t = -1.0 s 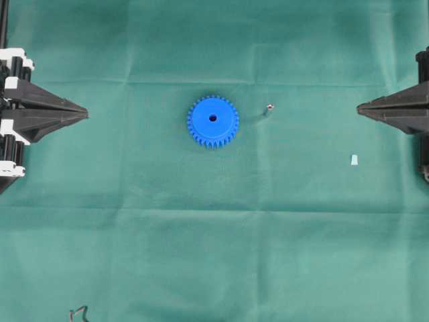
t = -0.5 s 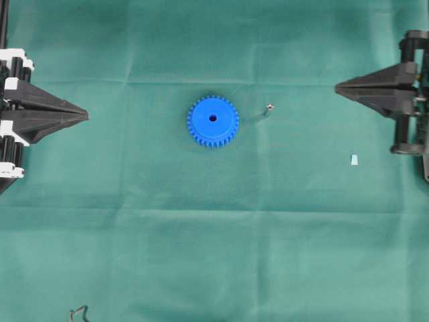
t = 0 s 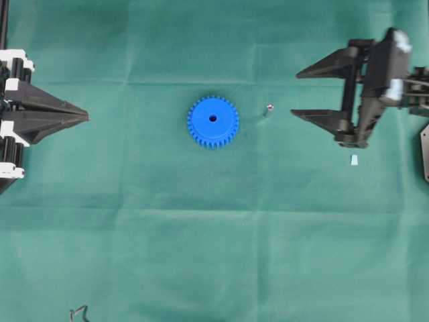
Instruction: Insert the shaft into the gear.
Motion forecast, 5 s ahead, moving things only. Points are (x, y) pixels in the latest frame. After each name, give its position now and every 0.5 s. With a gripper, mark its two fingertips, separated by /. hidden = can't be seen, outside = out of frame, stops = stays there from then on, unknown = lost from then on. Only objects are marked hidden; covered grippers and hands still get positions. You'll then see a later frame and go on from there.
small metal shaft: (269, 109) (269, 109) (269, 109) (269, 109) (267, 103) (250, 103) (223, 107) (213, 112) (213, 117) stops
robot's right gripper: (283, 114)/(291, 73) (259, 121)/(269, 88) (256, 120)/(265, 92) (256, 112)/(258, 105) (260, 104)/(262, 96) (257, 100)/(259, 93) (207, 110)/(209, 102) (203, 113)/(204, 105) (202, 120)/(204, 113) (203, 121)/(204, 114) (202, 134)/(211, 100)

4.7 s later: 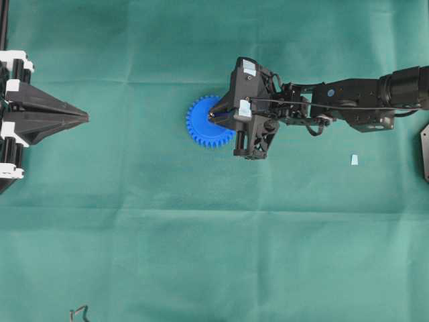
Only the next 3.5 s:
robot's right gripper: (205, 122)/(206, 115) (202, 135)/(211, 98) (204, 133)/(213, 92) (213, 123)/(222, 79) (283, 112)/(290, 60) (374, 116)/(377, 60) (379, 119)/(383, 64) (379, 118)/(383, 64)

